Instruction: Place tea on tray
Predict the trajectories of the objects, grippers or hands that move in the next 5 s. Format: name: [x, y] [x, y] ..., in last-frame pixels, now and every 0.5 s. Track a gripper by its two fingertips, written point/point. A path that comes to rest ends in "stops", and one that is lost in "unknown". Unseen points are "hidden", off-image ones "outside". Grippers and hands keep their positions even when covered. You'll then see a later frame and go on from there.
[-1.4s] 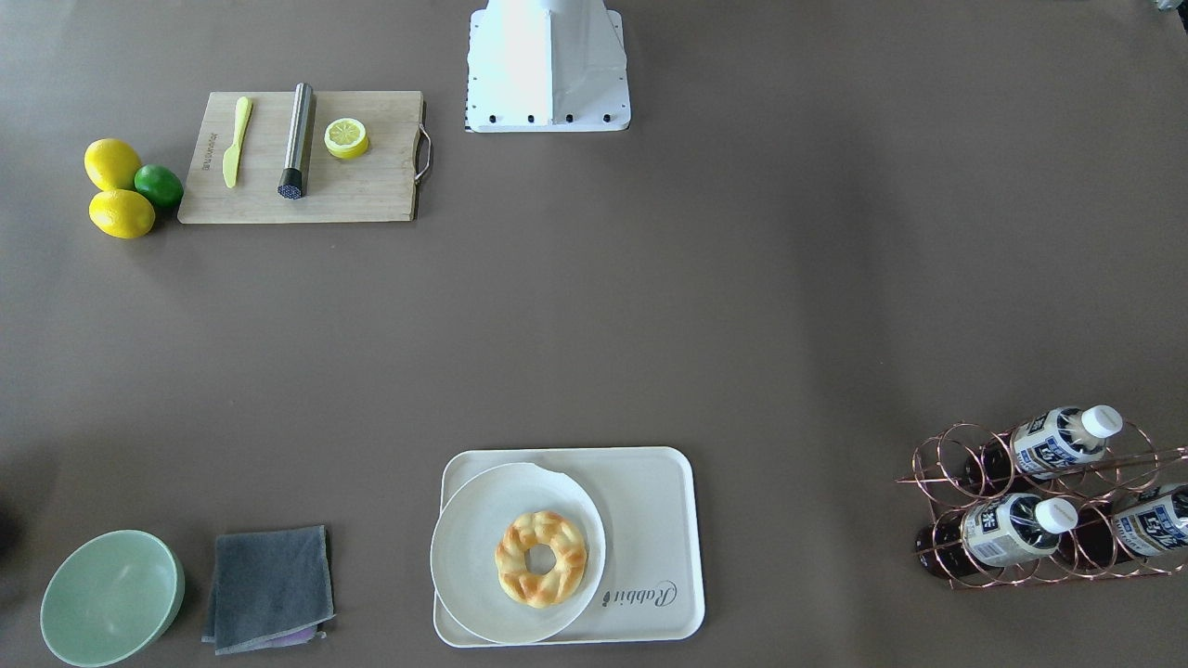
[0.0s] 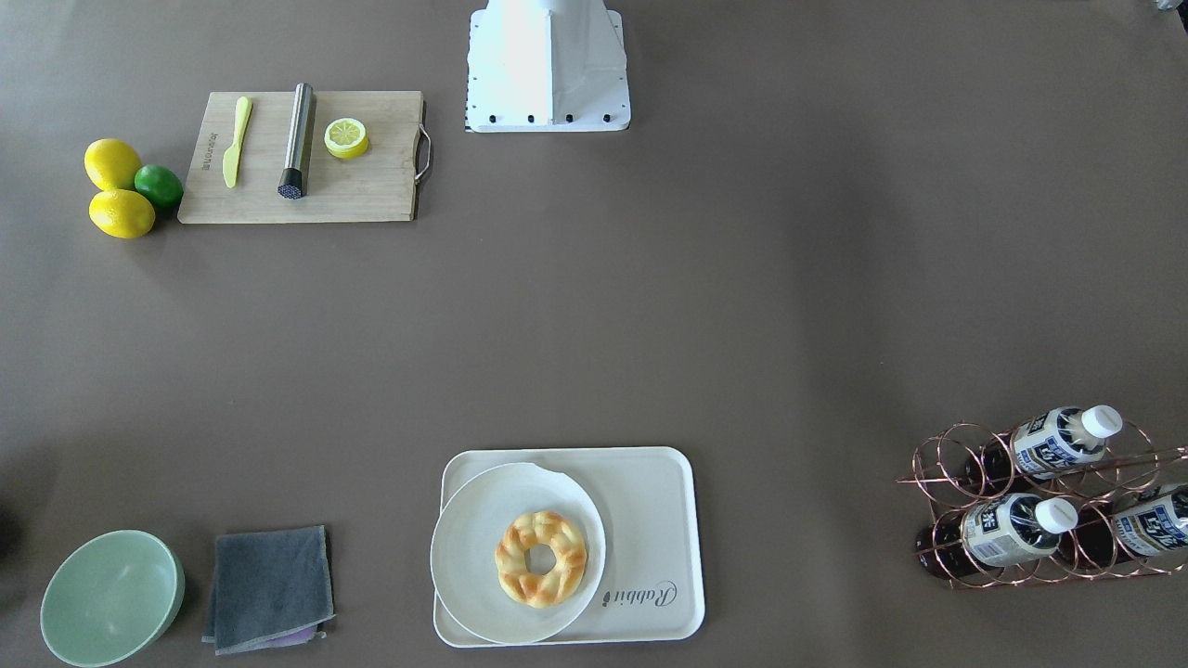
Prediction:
robot's left gripper: outside outside outside outside outside outside/[1130, 307] [1179, 355]/[1100, 342] [1124, 387]/[1041, 377] [1118, 405]/[1030, 394] [1162, 435]/[1065, 424] [1166, 440]/[1071, 429]

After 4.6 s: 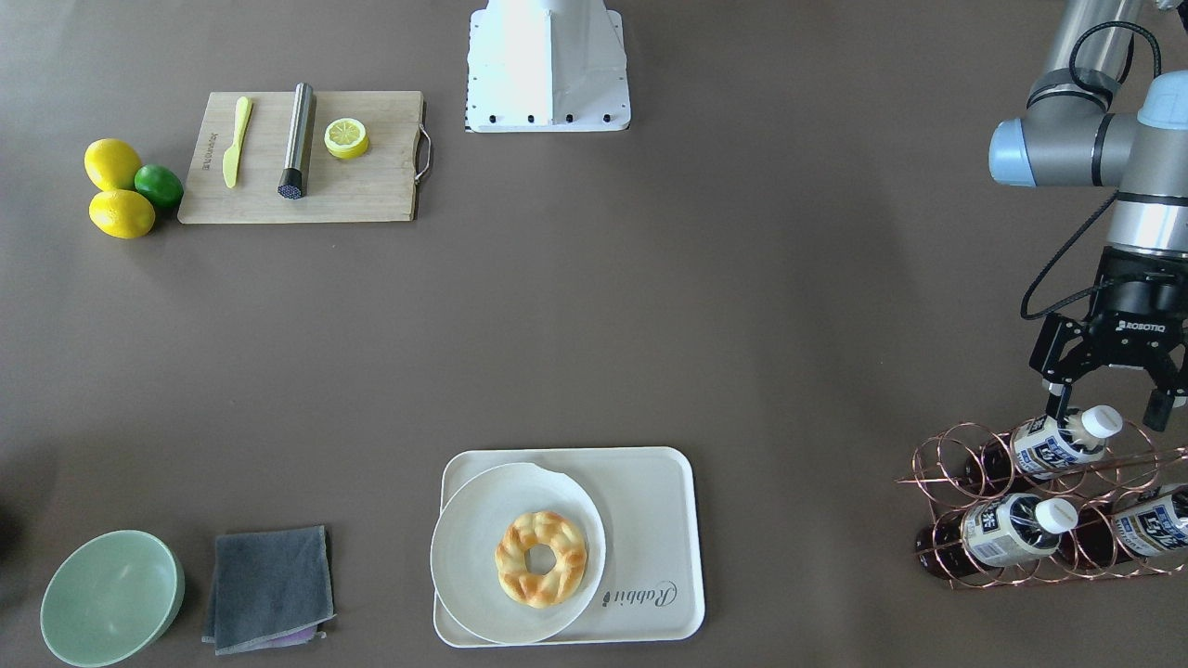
tea bottle with white cap: [1041, 449] [1041, 449] [1041, 449] [1041, 449] [1041, 449] [1051, 446] [1068, 441] [1091, 419] [1121, 377] [1095, 348] [999, 327]
robot's left gripper: [1166, 437]/[1069, 426] [1163, 441]/[1069, 429] [1154, 442]/[1065, 429] [1151, 439]/[1066, 426] [1141, 441]/[1072, 431] [1120, 441]/[1089, 436] [1119, 432]/[1088, 426] outside/[1168, 420] outside outside [1088, 305]/[1052, 299]

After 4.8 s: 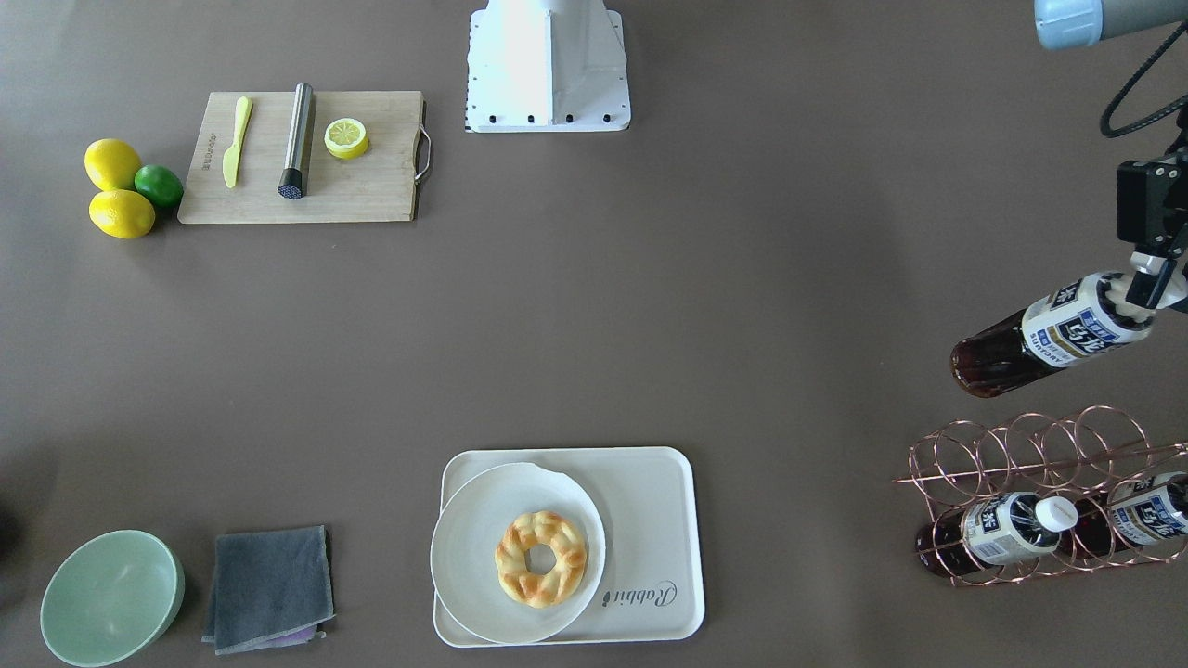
tea bottle with white cap: [1056, 334] [882, 312] [708, 290] [555, 271] [552, 275] [550, 278] [549, 281] stops
robot's left gripper: [1173, 309]/[1136, 304] [856, 284]/[821, 272] [622, 242]/[593, 228] [556, 231]/[530, 221] [555, 249]/[531, 239] [543, 242]/[520, 232] [548, 244]/[525, 234] [551, 245]/[528, 234] [558, 246]/[523, 231] [576, 235]/[507, 205] [655, 281]/[580, 247]

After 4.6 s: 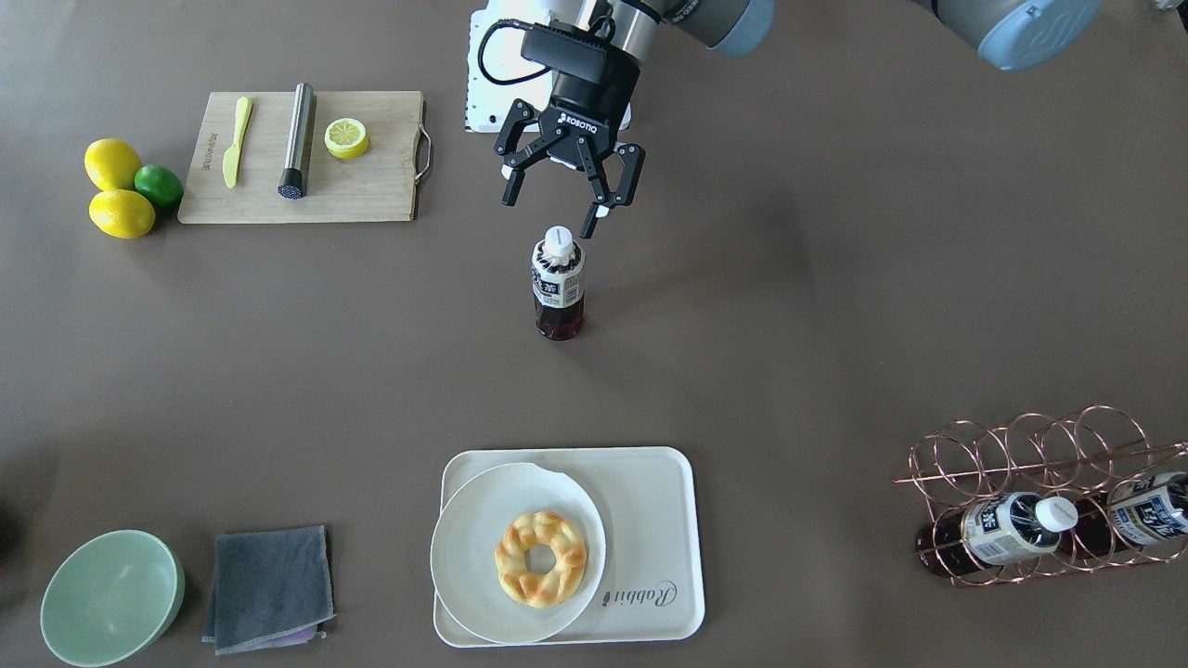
robot's left gripper: [578, 234]/[509, 204] [688, 294]/[612, 259] [944, 338]/[861, 300] [1120, 323]/[1039, 296] outside/[1125, 288] outside/[1154, 274] outside stops
robot's right gripper: outside outside outside outside outside outside outside [37, 317]/outside [333, 306]/[248, 321] [483, 205]/[403, 227] [599, 154]/[520, 171]

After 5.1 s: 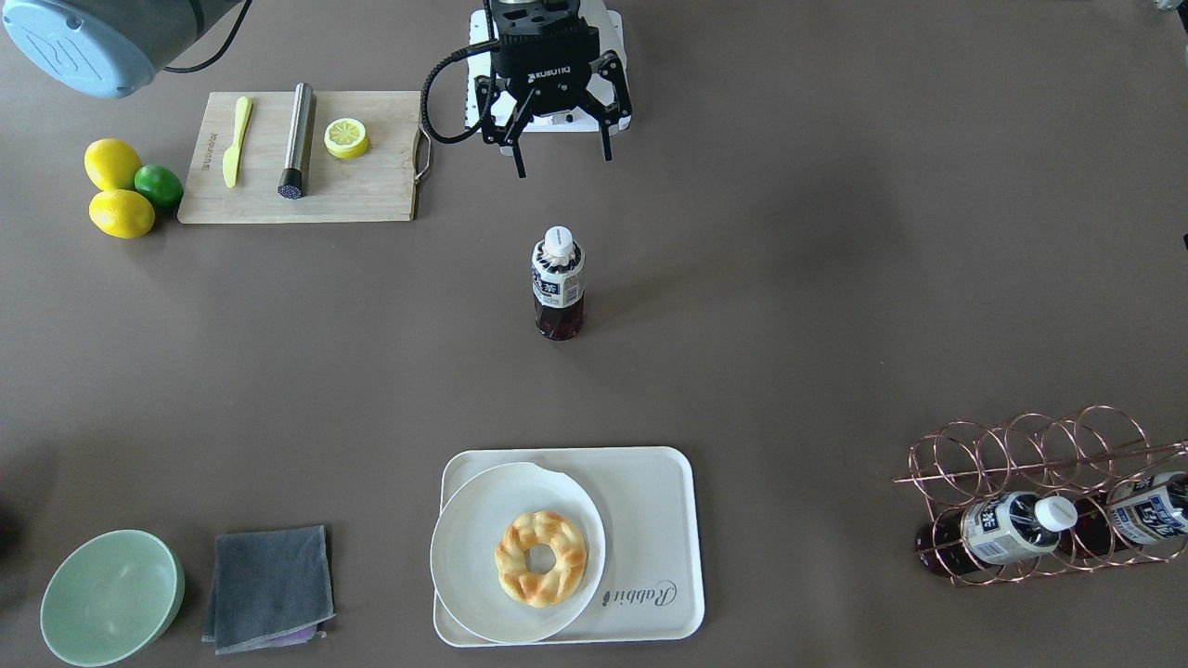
tea bottle with white cap: [557, 286] [557, 286] [557, 286] [557, 286] [557, 286] [557, 286] [557, 286] [557, 286] [555, 298] [551, 317] [572, 366]
robot's right gripper: [606, 156]/[528, 172] [609, 202]/[531, 213] [595, 224]/[520, 232] [588, 232]/[519, 239] [588, 234]/[519, 240] [588, 234]/[520, 240] [591, 240]/[523, 246] [576, 249]/[539, 253] [571, 252]/[543, 255] [562, 289]/[531, 290] [639, 371]/[603, 370]

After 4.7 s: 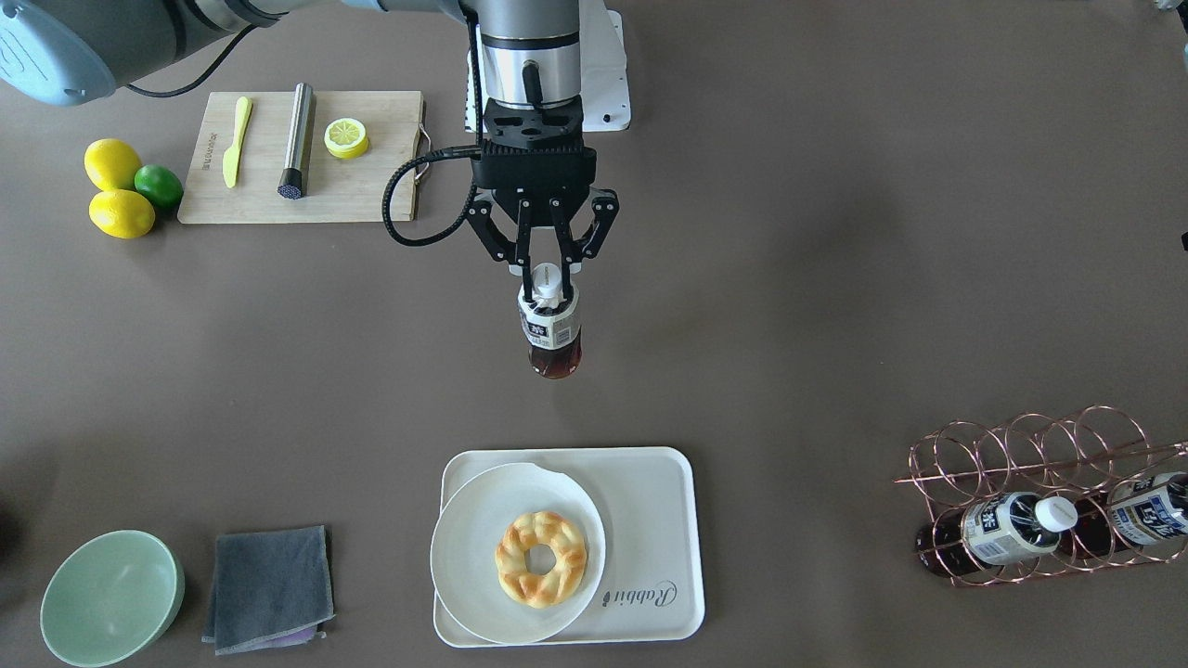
tea bottle with white cap: [549, 325] [588, 396] [626, 467] [659, 529] stops
robot's right gripper: [584, 319]/[551, 320] [667, 415]/[631, 413] [692, 502]/[657, 499] [688, 528]/[653, 524] [685, 528]/[652, 524] [683, 524]/[650, 521] [684, 521]/[651, 517] [710, 513]/[637, 506] [731, 515]/[633, 509] [687, 472]/[577, 468] [390, 407]/[276, 408]

